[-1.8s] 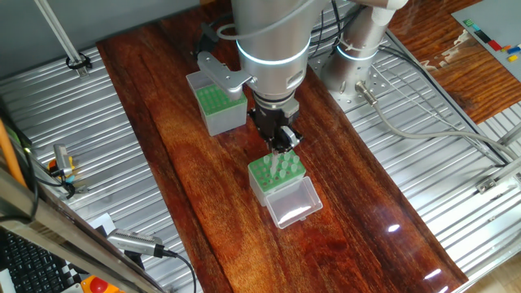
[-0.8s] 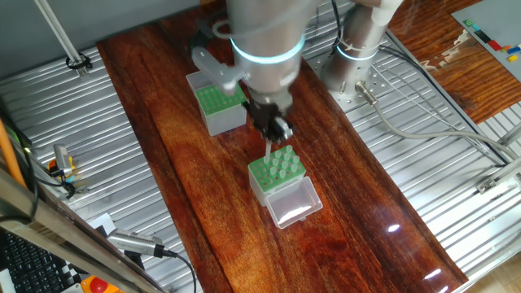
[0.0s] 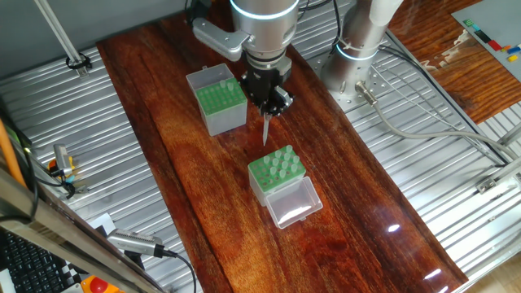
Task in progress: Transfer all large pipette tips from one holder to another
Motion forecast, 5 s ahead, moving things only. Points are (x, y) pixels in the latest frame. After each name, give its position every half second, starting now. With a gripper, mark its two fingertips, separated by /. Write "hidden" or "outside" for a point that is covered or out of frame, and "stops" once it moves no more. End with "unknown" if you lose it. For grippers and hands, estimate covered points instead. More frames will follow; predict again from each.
clear large pipette tip: (265, 129) (265, 127) (263, 95) (261, 98) (250, 83) (244, 79) (240, 78) (236, 77) stops
gripper: (268, 115)/(265, 113) (268, 114)/(265, 112) (264, 82)/(262, 80) (263, 83)/(260, 81) (257, 72)/(255, 70) (247, 66)/(245, 64) (248, 65)/(245, 64) (235, 61)/(233, 59) stops

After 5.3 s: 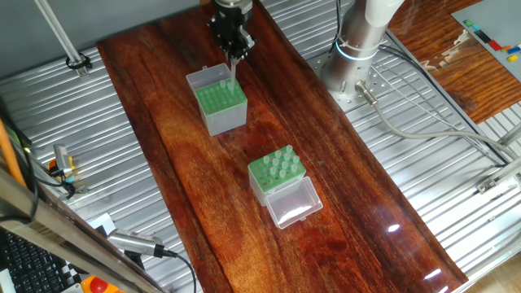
clear large pipette tip: (233, 76) (232, 80) (232, 87) (232, 95) (232, 103) stops
gripper: (234, 61)/(232, 59) (233, 65)/(230, 63) (233, 68)/(231, 66) (237, 69)/(228, 63) (237, 70)/(228, 63) (237, 70)/(228, 63) (237, 70)/(228, 63) (237, 70)/(228, 64) (242, 76)/(235, 73) (244, 78)/(238, 75) (248, 99)/(242, 95)

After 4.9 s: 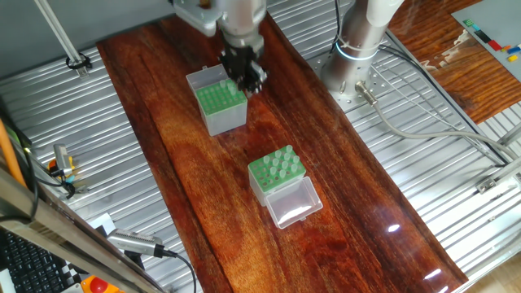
gripper: (248, 97)/(242, 93) (250, 100)/(244, 96) (257, 109)/(250, 105) (264, 136)/(258, 132) (265, 135)/(260, 130) (266, 156)/(262, 151) (267, 154)/(262, 148) (264, 160)/(260, 154) stops

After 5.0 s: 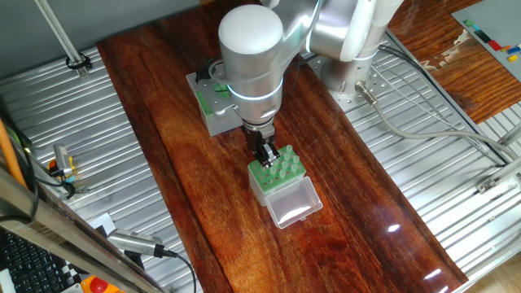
clear large pipette tip: (265, 172) (265, 172) (265, 172) (265, 172) (265, 172) (265, 172) (265, 172) (262, 167) (264, 159) (267, 151) (269, 146)
gripper: (264, 163)/(260, 158) (265, 162)/(261, 157) (264, 163)/(261, 157) (265, 161)/(262, 156) (269, 160)/(266, 155) (269, 162)/(265, 156) (267, 160)/(265, 157) (263, 153)/(261, 150) (265, 145)/(264, 142) (269, 137)/(267, 134) (271, 132)/(269, 130)

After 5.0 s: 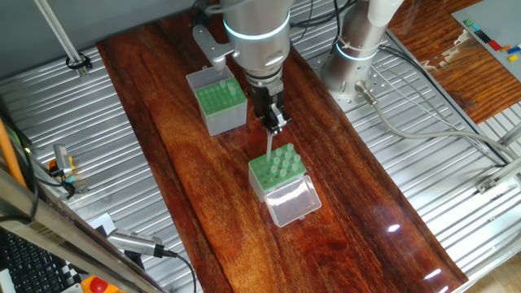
clear large pipette tip: (269, 146) (270, 144) (272, 142) (273, 141) (272, 139) (270, 133) (269, 126) (269, 120) (258, 106) (254, 94) (249, 88)
gripper: (272, 131)/(270, 129) (274, 128)/(272, 126) (276, 126)/(274, 124) (277, 125)/(275, 123) (277, 126)/(274, 124) (274, 115)/(271, 113) (273, 108)/(270, 106) (273, 107)/(270, 105) (260, 87)/(257, 85) (256, 79)/(253, 78) (250, 73)/(247, 71)

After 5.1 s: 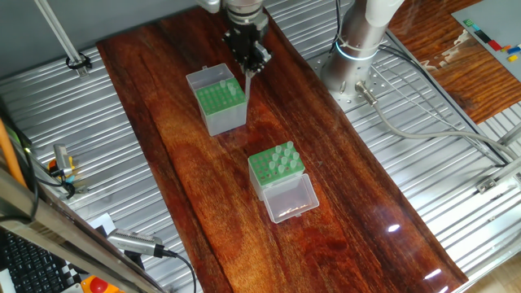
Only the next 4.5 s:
clear large pipette tip: (247, 87) (243, 84) (238, 81) (235, 79) (235, 80) (235, 84) (234, 88) (234, 105) stops
gripper: (248, 72)/(245, 70) (241, 66)/(238, 65) (240, 65)/(237, 63) (237, 64)/(234, 62) (237, 65)/(234, 64) (236, 68)/(233, 67) (235, 73)/(232, 72) (237, 74)/(231, 71) (241, 78)/(229, 71) (253, 91)/(242, 82)

